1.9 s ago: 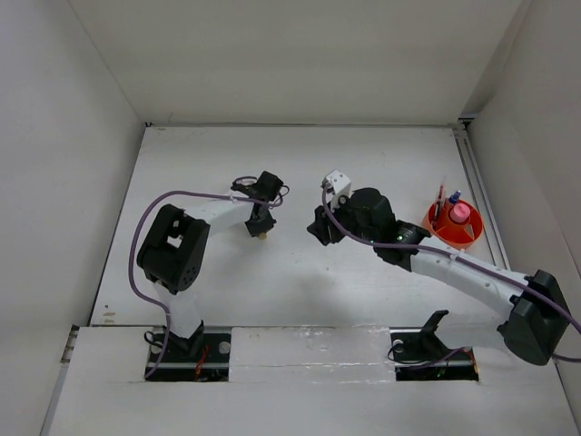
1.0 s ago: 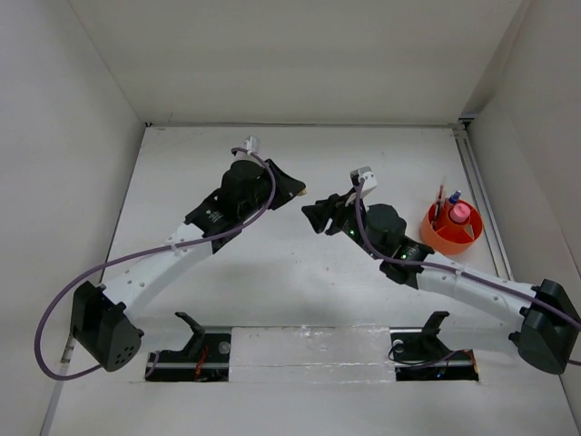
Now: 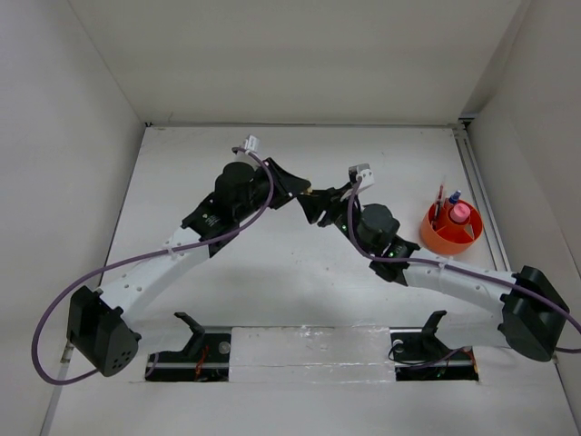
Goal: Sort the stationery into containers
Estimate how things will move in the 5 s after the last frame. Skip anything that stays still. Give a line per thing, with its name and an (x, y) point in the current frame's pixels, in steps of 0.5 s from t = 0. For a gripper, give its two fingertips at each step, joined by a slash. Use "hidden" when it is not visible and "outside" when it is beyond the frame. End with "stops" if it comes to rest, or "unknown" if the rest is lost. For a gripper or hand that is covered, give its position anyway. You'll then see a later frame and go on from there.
robot's right gripper: (298, 193)/(310, 190) (297, 192)/(310, 187) (300, 191)/(313, 185) (302, 192)/(314, 186) (303, 198)/(316, 191) (292, 193)/(304, 186) (295, 187)/(306, 180) (296, 184)/(306, 177) (295, 181)/(297, 180) (292, 183)/(294, 181) (294, 190)/(296, 188)

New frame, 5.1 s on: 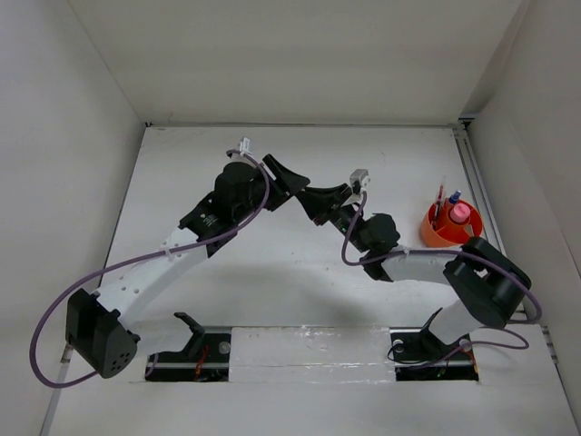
small yellow eraser: (301, 190) (327, 180) (418, 197) hidden hidden hidden hidden hidden hidden hidden hidden
robot's left gripper: (296, 188)/(307, 180) (275, 189)/(300, 172) (229, 207)/(261, 192) (224, 213)/(258, 202) (228, 212)/(263, 204) (223, 212)/(257, 202) (222, 212)/(255, 202) (222, 212)/(256, 203) (223, 213)/(256, 204) (224, 212)/(257, 204) (219, 209)/(253, 199)
robot's right gripper: (294, 190)/(296, 188) (322, 181)/(325, 179) (420, 204)/(424, 205) (446, 237)/(448, 239) (463, 227)/(464, 231) (460, 220)/(462, 224) (461, 235)/(462, 238) (460, 232)/(461, 235) (457, 231)/(460, 238) (457, 228)/(460, 235) (442, 201)/(458, 222)

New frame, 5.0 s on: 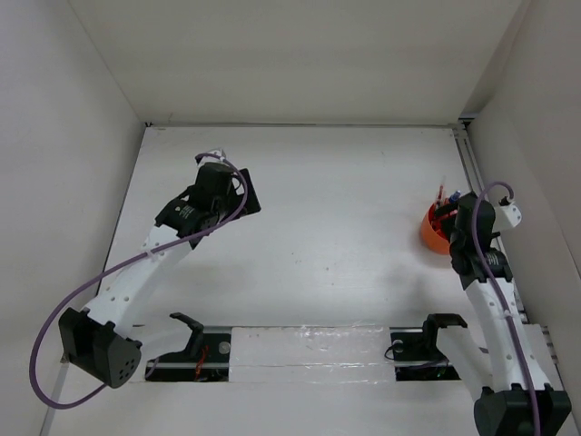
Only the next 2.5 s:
robot's left gripper: (222, 211)/(256, 202) (188, 202)/(223, 185) (144, 239)/(174, 218) (149, 264)/(178, 245) (147, 265)/(176, 247) (144, 267)/(171, 247)
robot's right gripper: (443, 206)/(458, 227) (438, 194)/(466, 206) (458, 243)/(497, 248) (462, 283)/(501, 280) stops

